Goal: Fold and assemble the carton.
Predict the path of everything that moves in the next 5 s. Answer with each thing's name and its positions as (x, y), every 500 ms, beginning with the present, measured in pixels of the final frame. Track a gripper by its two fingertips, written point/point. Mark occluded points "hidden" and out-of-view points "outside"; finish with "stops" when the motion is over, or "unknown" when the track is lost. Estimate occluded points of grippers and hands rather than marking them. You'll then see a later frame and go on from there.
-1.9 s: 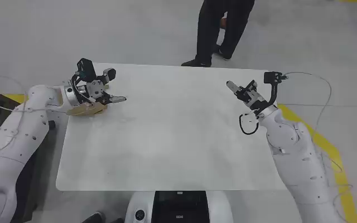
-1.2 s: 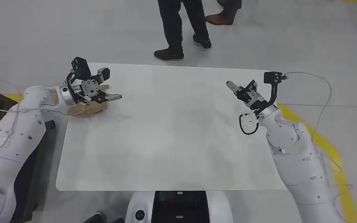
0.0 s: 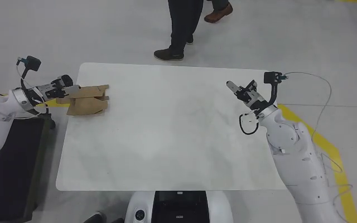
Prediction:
brown cardboard carton: (85, 99) (85, 99) (85, 99) (85, 99) (85, 99) (85, 99) (85, 99) (85, 99) (85, 99) (85, 98) (82, 92)
robot's left gripper: (71, 80)/(80, 88) (57, 92)/(67, 91) (48, 104)/(53, 91) (50, 110)/(56, 92) (59, 109)/(62, 89) (62, 106)/(65, 90) (62, 106)/(65, 90) (59, 106)/(62, 86) (57, 109)/(57, 86) (61, 107)/(60, 86) (60, 91)/(60, 91)

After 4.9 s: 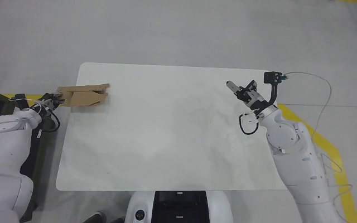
brown cardboard carton: (84, 95) (74, 79) (104, 76) (149, 88) (165, 95) (169, 92) (173, 89) (174, 89) stops
robot's left gripper: (62, 95)/(61, 92) (49, 72)/(48, 72) (80, 61)/(80, 60) (127, 67)/(127, 66) (146, 72)/(146, 72) (144, 71)/(144, 71) (150, 69)/(150, 69) (156, 70)/(156, 69) stops
robot's right gripper: (227, 83)/(246, 83) (227, 83)/(246, 83) (227, 83)/(246, 83) (227, 83)/(246, 83) (227, 83)/(246, 83) (221, 84)/(235, 87) (212, 94)/(204, 104) (201, 99)/(192, 111) (204, 95)/(194, 107) (208, 88)/(194, 103) (202, 89)/(192, 102)

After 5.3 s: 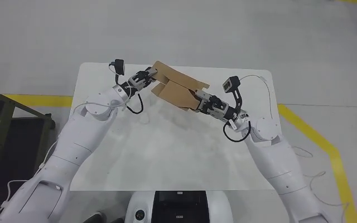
brown cardboard carton: (177, 87) (177, 87) (177, 86) (176, 83) (176, 81) (179, 84) (180, 88) (179, 92) (178, 96) (178, 98) (176, 100)
robot's left gripper: (157, 70)/(157, 69) (156, 70)/(156, 70) (156, 69)/(156, 69) (154, 66)/(154, 65) (154, 65)/(154, 65) (143, 73)/(143, 58) (136, 79)/(133, 60) (152, 91)/(154, 77) (155, 94)/(155, 79) (158, 99)/(159, 81) (161, 101)/(161, 82)
robot's right gripper: (198, 91)/(191, 102) (197, 93)/(194, 103) (194, 94)/(192, 100) (191, 96)/(191, 100) (190, 98)/(190, 98) (192, 96)/(192, 96) (194, 103)/(194, 103) (194, 106)/(194, 106) (193, 106)/(192, 106) stops

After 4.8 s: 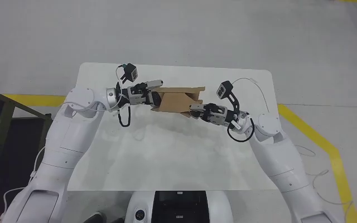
brown cardboard carton: (176, 100) (175, 100) (173, 99) (170, 98) (170, 98) (169, 96) (166, 91) (167, 92) (167, 94) (168, 96) (168, 98)
robot's left gripper: (160, 99)/(161, 82) (162, 100)/(160, 79) (164, 101)/(160, 79) (167, 94)/(166, 88) (168, 94)/(168, 92) (167, 93)/(167, 93) (163, 87)/(163, 86) (161, 89)/(161, 88) (164, 91)/(164, 91) (166, 93)/(166, 93) (168, 88)/(168, 88)
robot's right gripper: (190, 107)/(190, 107) (189, 106)/(189, 106) (188, 106)/(188, 106) (188, 106)/(188, 106) (188, 106)/(188, 106) (190, 101)/(188, 106) (202, 90)/(193, 112) (210, 88)/(202, 108) (194, 96)/(191, 110) (189, 101)/(187, 110) (185, 108)/(185, 108)

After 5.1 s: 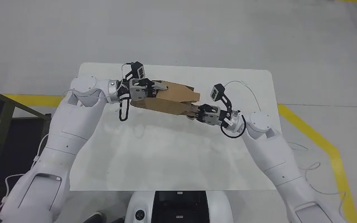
brown cardboard carton: (168, 99) (168, 93) (170, 94) (173, 97) (175, 100) (175, 100) (170, 96) (172, 103) (176, 109) (173, 113) (176, 109)
robot's left gripper: (168, 88)/(168, 88) (166, 87)/(166, 87) (167, 89)/(167, 89) (172, 96)/(172, 96) (174, 96)/(174, 96) (174, 95)/(174, 95) (168, 91)/(168, 91) (170, 96)/(170, 96) (173, 103)/(173, 103) (173, 105)/(174, 105) (173, 102)/(173, 102)
robot's right gripper: (185, 108)/(185, 108) (192, 99)/(189, 112) (213, 86)/(199, 104) (216, 81)/(197, 99) (210, 77)/(189, 98) (202, 77)/(184, 99) (212, 76)/(193, 98) (212, 73)/(193, 95) (208, 74)/(191, 95) (206, 76)/(189, 98) (210, 74)/(191, 96)

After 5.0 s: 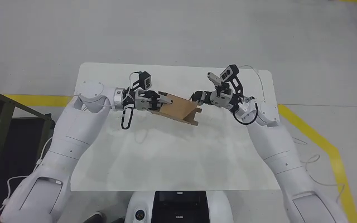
brown cardboard carton: (176, 109) (173, 99) (170, 92) (164, 89) (162, 87) (166, 88) (170, 91) (171, 92) stops
robot's left gripper: (173, 102)/(173, 102) (170, 92)/(170, 92) (168, 86)/(168, 85) (164, 84)/(164, 84) (157, 78)/(156, 78) (166, 83)/(166, 82) (169, 84)/(169, 83) (171, 84)/(171, 83) (173, 84)/(173, 83) (175, 80)/(174, 80) (176, 80)/(176, 80)
robot's right gripper: (210, 74)/(191, 96) (213, 74)/(193, 97) (199, 86)/(182, 109) (198, 85)/(181, 107) (207, 87)/(196, 108) (197, 94)/(189, 114) (198, 97)/(187, 117) (194, 97)/(185, 117) (192, 97)/(183, 117) (189, 96)/(181, 117) (188, 93)/(180, 114)

